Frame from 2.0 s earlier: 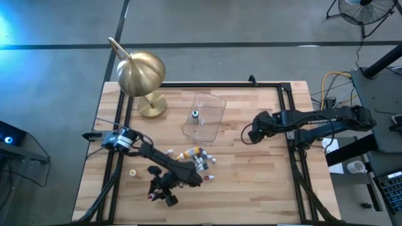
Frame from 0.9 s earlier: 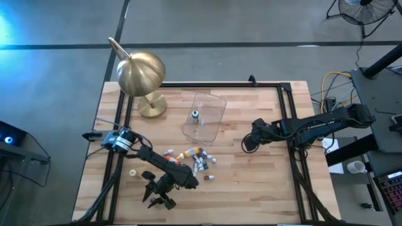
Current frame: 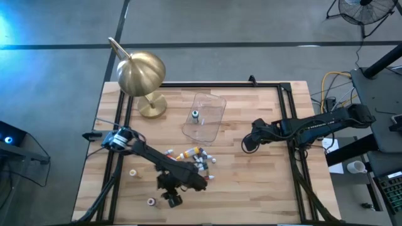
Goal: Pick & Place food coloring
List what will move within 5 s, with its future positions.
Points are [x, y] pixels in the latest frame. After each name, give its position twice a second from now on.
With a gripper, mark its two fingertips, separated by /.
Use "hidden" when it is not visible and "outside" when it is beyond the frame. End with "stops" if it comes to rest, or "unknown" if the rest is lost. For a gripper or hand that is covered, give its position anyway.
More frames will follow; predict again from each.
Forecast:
red food coloring bottle: [173, 160] hidden hidden hidden hidden hidden hidden [167, 159] hidden [173, 126] [163, 123]
robot's left gripper: [159, 189]/[161, 195] [192, 167]/[189, 173] [186, 163]/[184, 169] [181, 166]/[179, 172] [182, 165]/[180, 171] [183, 165]/[181, 171] [180, 163]/[178, 169] [176, 161]/[175, 165] [180, 131]/[183, 133] [172, 121]/[176, 122] [162, 118]/[165, 119]

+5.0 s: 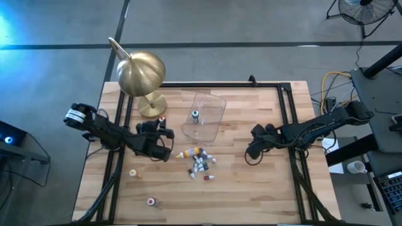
red food coloring bottle: [163, 123] [164, 125] [165, 126] [164, 129] [163, 131] hidden [163, 131] stops
robot's left gripper: [162, 118]/[165, 119] [159, 119]/[163, 120] [164, 122]/[169, 124] [162, 125]/[167, 126] [162, 126]/[167, 128] [164, 121]/[169, 124] [182, 142]/[185, 148] [190, 151]/[193, 156] [190, 152]/[193, 157] [185, 151]/[188, 156] [176, 152]/[178, 157]
robot's right gripper: [249, 144]/[254, 139] [249, 145]/[254, 139] [249, 144]/[254, 139] [249, 143]/[254, 138] [249, 138]/[254, 133] [249, 135]/[254, 130] [246, 133]/[252, 128] [248, 140]/[254, 136] [251, 141]/[257, 137] [249, 139]/[255, 138] [242, 138]/[248, 137]

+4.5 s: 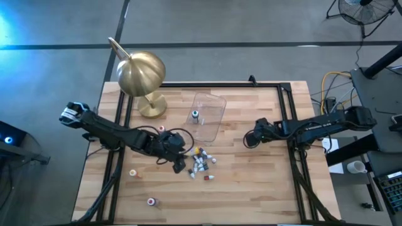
robot's left gripper: [185, 151]/[188, 156] [176, 152]/[178, 157] [177, 152]/[179, 158] [181, 163]/[181, 169] [184, 160]/[186, 166] [182, 148]/[184, 153] stops
robot's right gripper: [249, 139]/[255, 138] [242, 138]/[248, 137] [240, 145]/[245, 143] [240, 147]/[244, 143] [240, 143]/[244, 137] [240, 135]/[245, 129] [241, 131]/[246, 126] stops

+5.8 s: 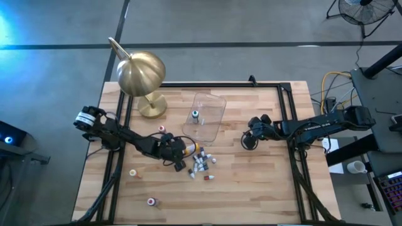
yellow food coloring bottle: [188, 150] [189, 151] [181, 157] hidden [150, 173] [150, 173] [151, 172] stops
robot's left gripper: [184, 150]/[185, 154] [184, 151]/[186, 155] [174, 157]/[175, 160] [156, 168]/[158, 171] [146, 172]/[148, 175] [146, 173]/[148, 177] [147, 171]/[149, 176] [147, 170]/[150, 176] [152, 167]/[155, 173] stops

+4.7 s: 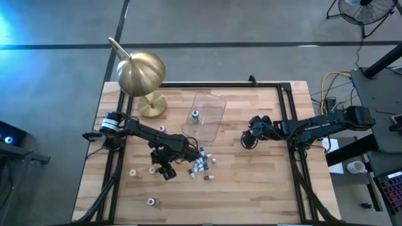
robot's left gripper: [153, 165]/[156, 171] [154, 164]/[157, 171] [155, 161]/[158, 168] [160, 152]/[161, 158] [171, 143]/[173, 150] [179, 143]/[181, 150] [174, 144]/[177, 151] [185, 137]/[189, 142] [180, 134]/[184, 139] [173, 134]/[178, 139] [161, 153]/[164, 160]
robot's right gripper: [243, 132]/[248, 128] [243, 132]/[248, 128] [243, 132]/[248, 128] [243, 132]/[248, 128] [243, 132]/[248, 128] [243, 132]/[248, 128] [244, 131]/[249, 126] [243, 128]/[248, 123] [242, 126]/[248, 123] [245, 120]/[251, 117] [245, 120]/[251, 117]

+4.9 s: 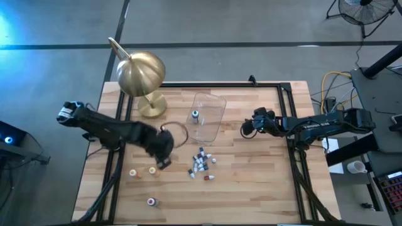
robot's left gripper: [163, 151]/[167, 157] [157, 163]/[158, 170] [155, 163]/[155, 170] [156, 167]/[156, 174] [152, 166]/[153, 173] [153, 167]/[153, 174] [156, 166]/[156, 174] [165, 158]/[166, 166] [173, 152]/[174, 160] [176, 153]/[177, 159] [170, 150]/[170, 157]

